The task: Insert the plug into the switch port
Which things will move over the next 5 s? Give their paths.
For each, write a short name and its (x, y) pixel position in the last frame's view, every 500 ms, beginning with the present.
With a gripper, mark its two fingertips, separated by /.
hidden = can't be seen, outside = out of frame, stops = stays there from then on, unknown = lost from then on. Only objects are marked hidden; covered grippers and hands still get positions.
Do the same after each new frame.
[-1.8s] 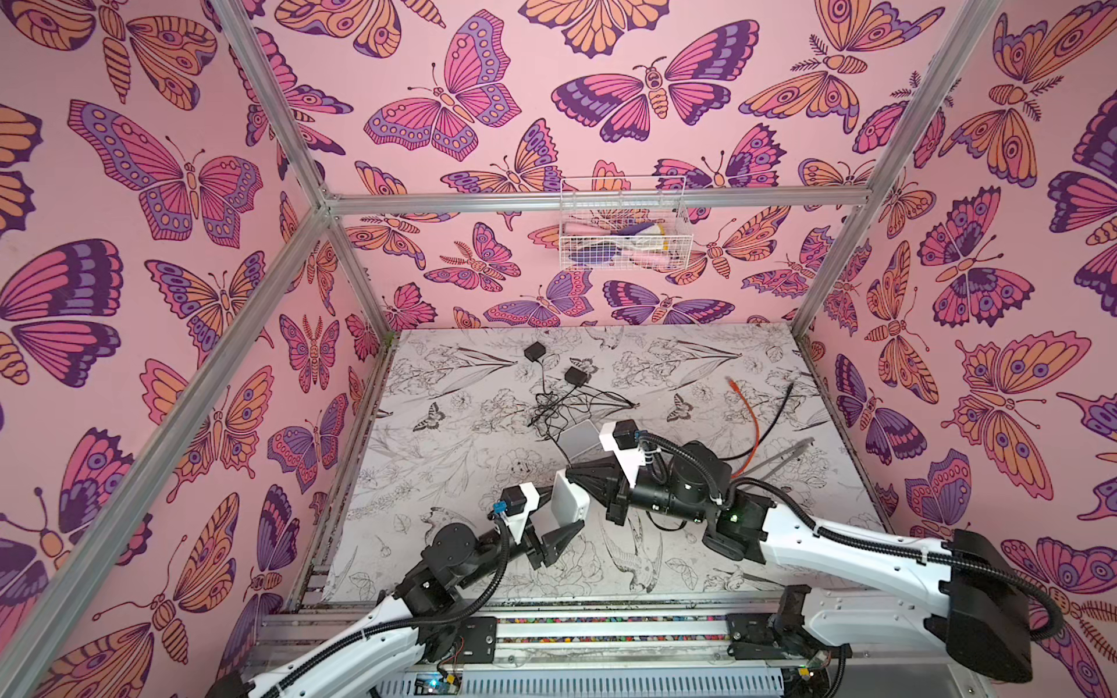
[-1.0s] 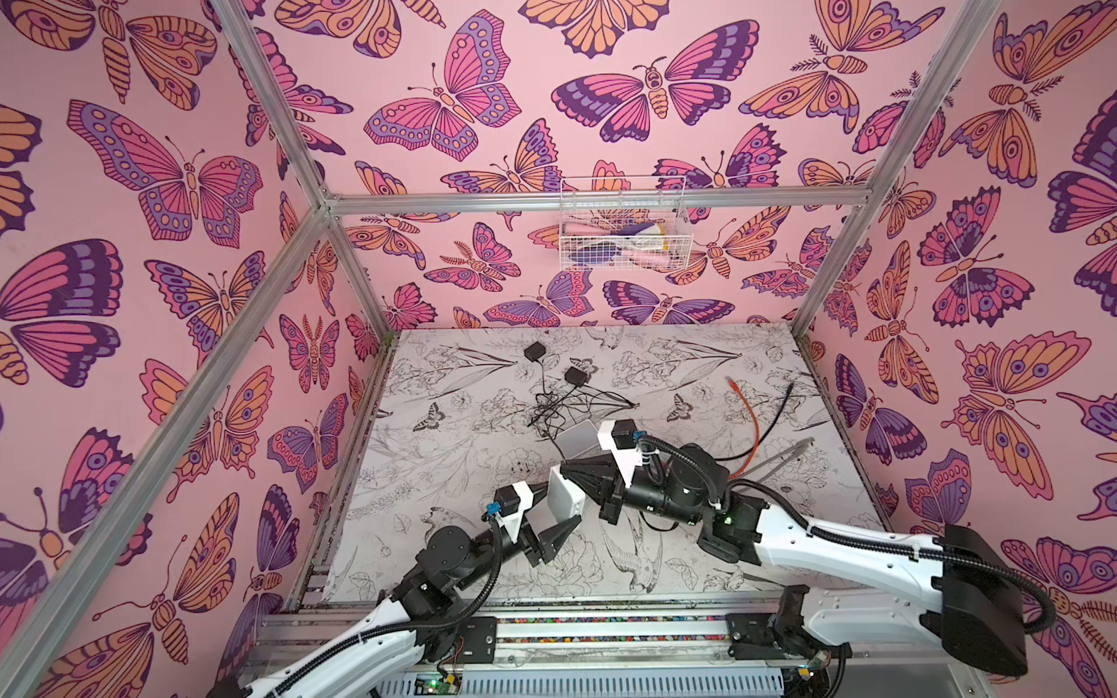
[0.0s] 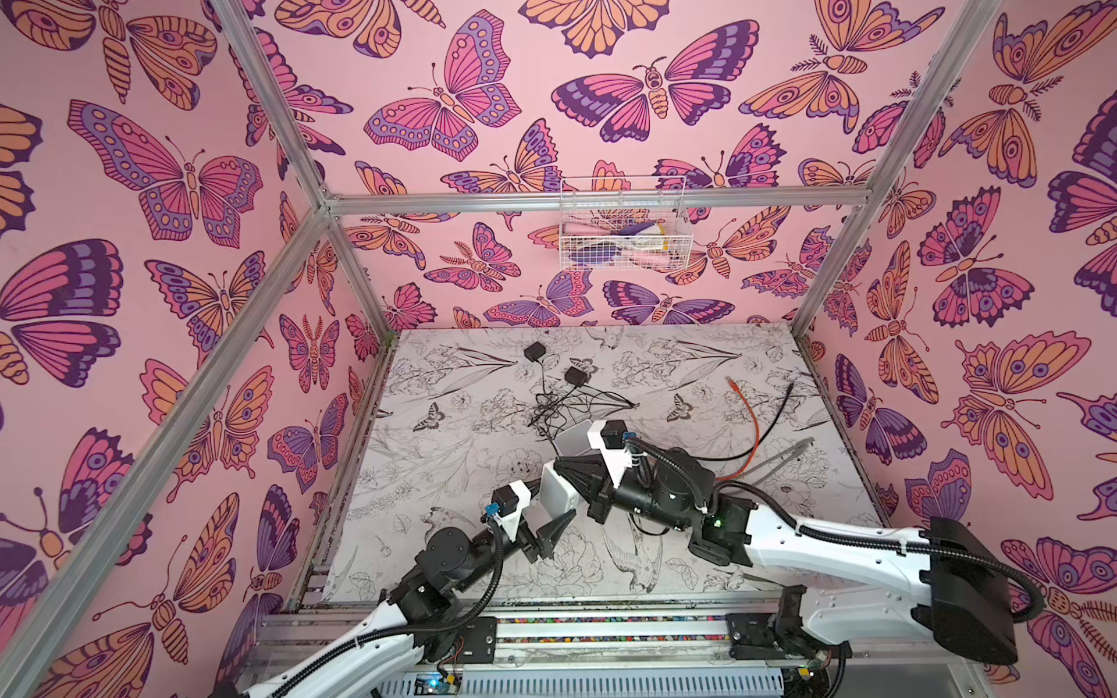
white network switch: (557, 490) (548, 485) (539, 480) (527, 480) (523, 489) (535, 507) stops
robot's left gripper: (549, 477)/(572, 506) (547, 480)/(571, 508) (541, 472)/(566, 503) (513, 464)/(541, 497) (524, 458)/(552, 484) (517, 498)/(548, 504) (522, 506)/(553, 511) (514, 478)/(559, 483) (504, 462)/(547, 471) (513, 473)/(549, 482) (511, 476)/(537, 481)
robot's right gripper: (555, 470)/(556, 468) (555, 473)/(556, 471) (550, 477)/(567, 449) (590, 511)/(603, 471) (603, 505)/(619, 468) (626, 491)/(647, 464) (626, 482)/(648, 459) (625, 478)/(646, 455) (629, 466)/(649, 449) (632, 462)/(640, 454) (633, 459)/(634, 458)

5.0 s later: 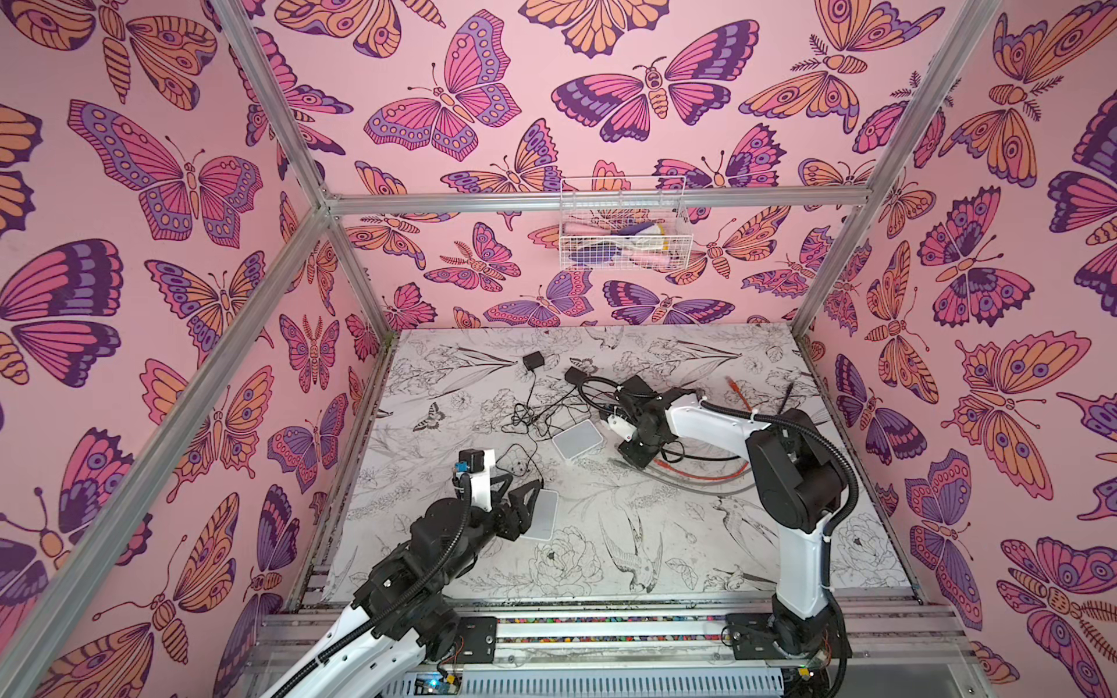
grey ethernet cable: (721, 494) (721, 494) (721, 494) (716, 511) (708, 517) stops
robot's left gripper: (511, 476)/(537, 481) (513, 478)/(533, 485) (562, 472)/(578, 485) (589, 470)/(602, 482) (596, 475)/(606, 484) (596, 478)/(602, 482) (599, 479)/(601, 479) (593, 475)/(595, 476) (590, 474)/(592, 474) (589, 473)/(590, 473) (563, 471)/(584, 472)
robot's right gripper: (633, 459)/(634, 458) (654, 401)/(655, 401) (650, 468)/(651, 468) (629, 501)/(630, 500) (615, 507)/(615, 506) (612, 501)/(612, 501) (610, 502)/(614, 495) (612, 499)/(618, 487) (603, 503)/(609, 490) (601, 493)/(602, 493) (603, 492)/(604, 491)

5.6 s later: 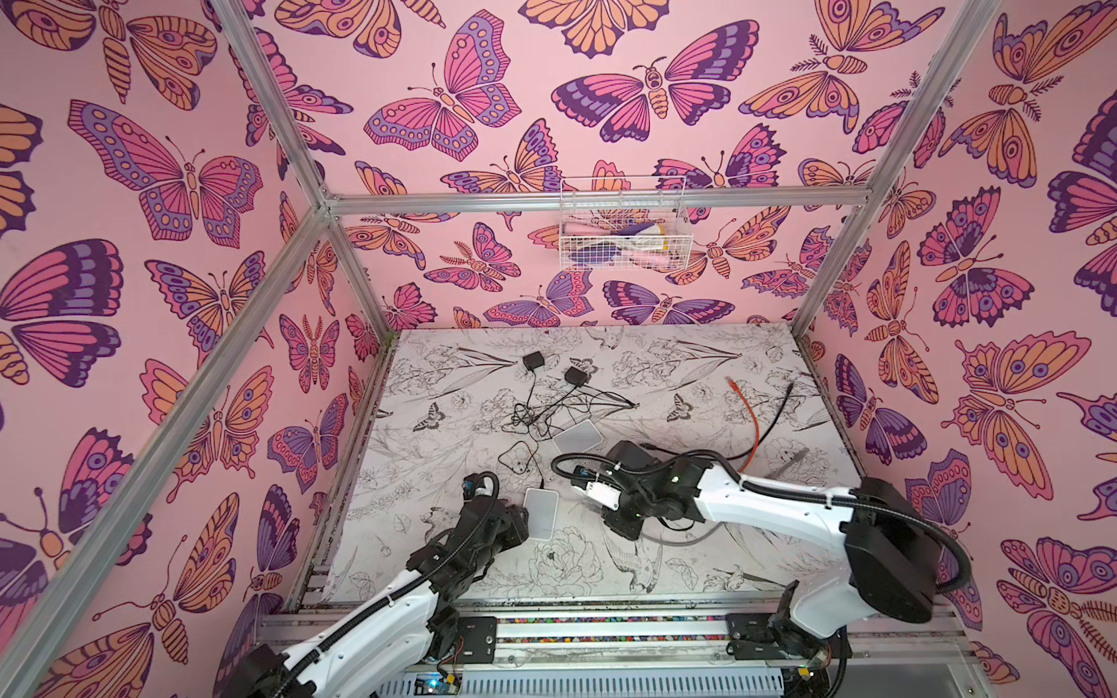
robot's right gripper: (604, 517)/(605, 515) (590, 537)/(590, 536) (587, 538)/(587, 537) (584, 538)/(585, 537) (583, 542)/(583, 541) (581, 541)/(581, 540) (578, 540)/(579, 539) (576, 539)/(576, 538) (571, 539)/(572, 538) stops

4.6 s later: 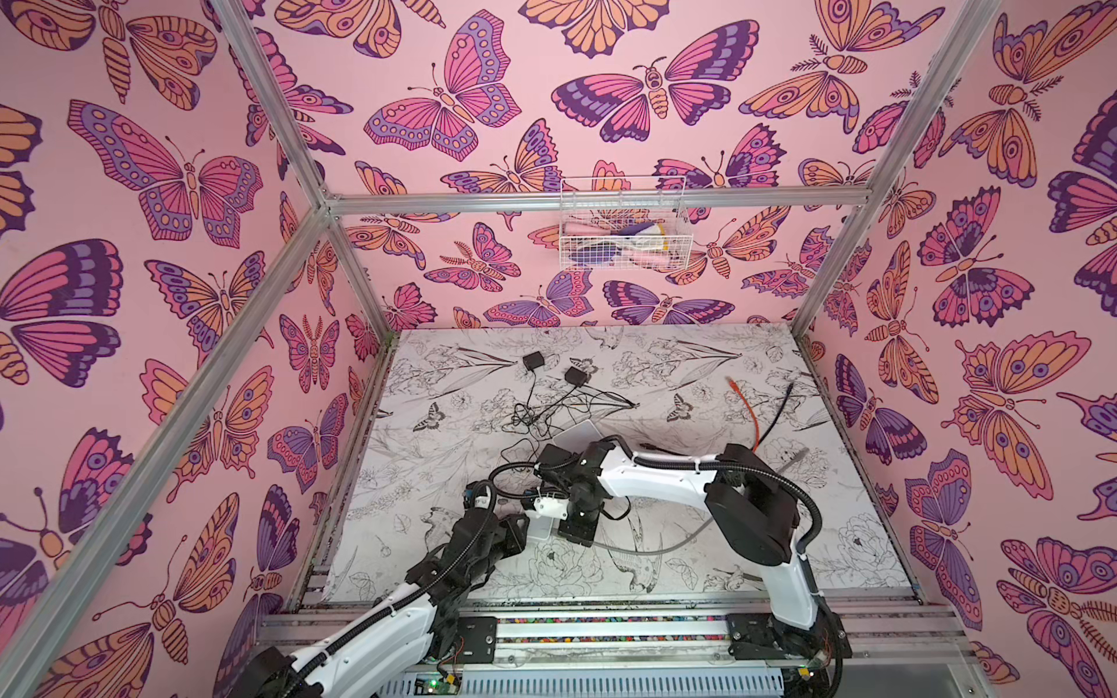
grey ethernet cable: (723, 494) (723, 494) (723, 494) (723, 494) (723, 494) (723, 494) (723, 494) (714, 501) (703, 510) (694, 518) (693, 520)
robot's left gripper: (518, 522)/(528, 518) (516, 520)/(526, 517) (512, 523)/(524, 520) (499, 502)/(524, 494) (534, 496)/(557, 497) (538, 504)/(560, 507) (536, 500)/(558, 503) (548, 491)/(568, 498) (577, 479)/(592, 491) (588, 467)/(600, 479) (595, 470)/(598, 472)
robot's right gripper: (571, 541)/(571, 540) (565, 541)/(566, 540) (564, 541)/(566, 537) (580, 538)/(585, 524) (627, 459)/(636, 450) (636, 474)/(644, 465) (632, 458)/(633, 457) (629, 457)/(630, 456) (613, 480)/(614, 479) (605, 496)/(605, 496) (606, 501)/(607, 500)

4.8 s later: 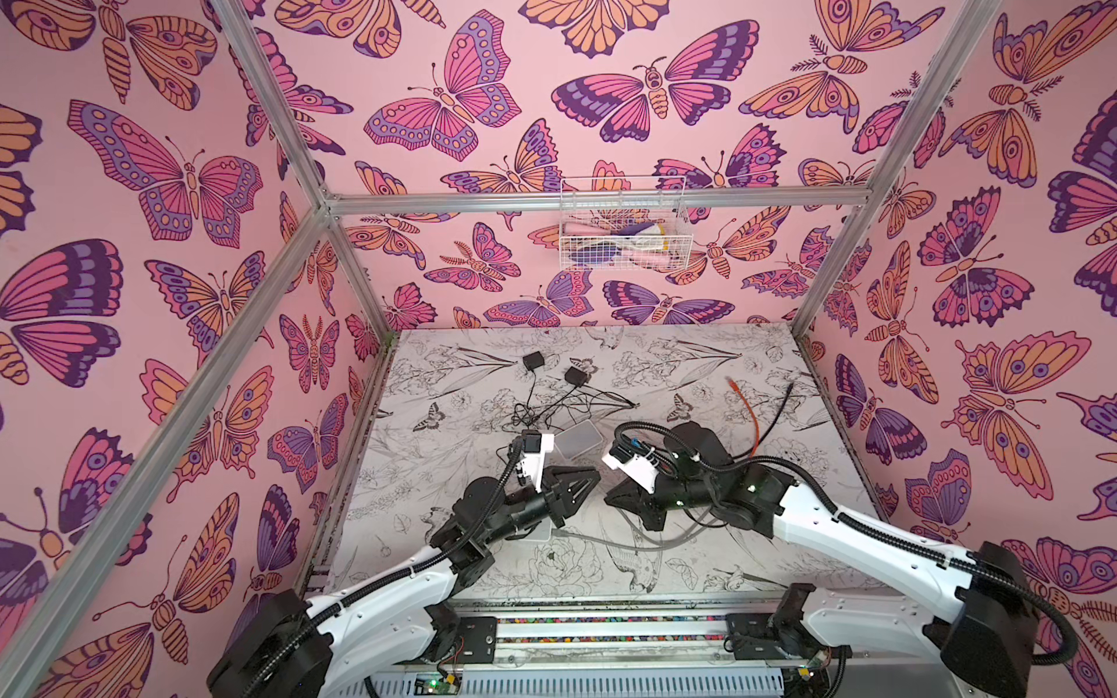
robot's left gripper: (594, 470)/(600, 474) (593, 474)/(596, 476) (590, 478)/(592, 481) (583, 484)/(586, 487) (584, 486)/(586, 489) (583, 486)/(586, 490) (591, 491)/(593, 495) (595, 495)/(596, 499) (593, 492)/(595, 496) (564, 466)/(581, 484) (519, 473)/(540, 468)
robot's right gripper: (606, 500)/(607, 499) (605, 502)/(606, 501) (607, 503)/(618, 478) (643, 458)/(684, 440) (644, 467)/(684, 453) (624, 524)/(634, 488) (615, 533)/(616, 505) (605, 524)/(605, 506) (597, 521)/(597, 521) (604, 495)/(604, 494) (623, 471)/(624, 469)

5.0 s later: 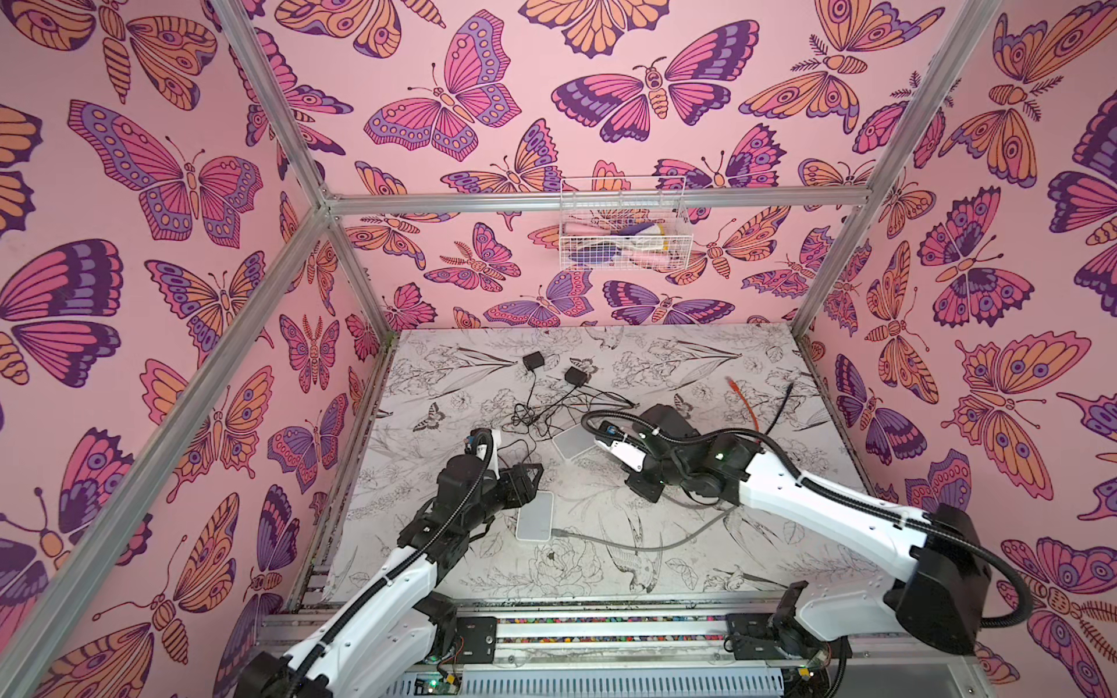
grey ethernet cable: (707, 504) (694, 513) (686, 515) stops
robot's left gripper: (519, 471)/(541, 467) (509, 496)/(529, 489) (516, 499)/(533, 492) stops
robot's right gripper: (623, 468)/(624, 467) (596, 508)/(597, 507) (580, 520)/(580, 519) (579, 519)/(580, 518) (576, 518)/(576, 517) (572, 523)/(572, 522) stops

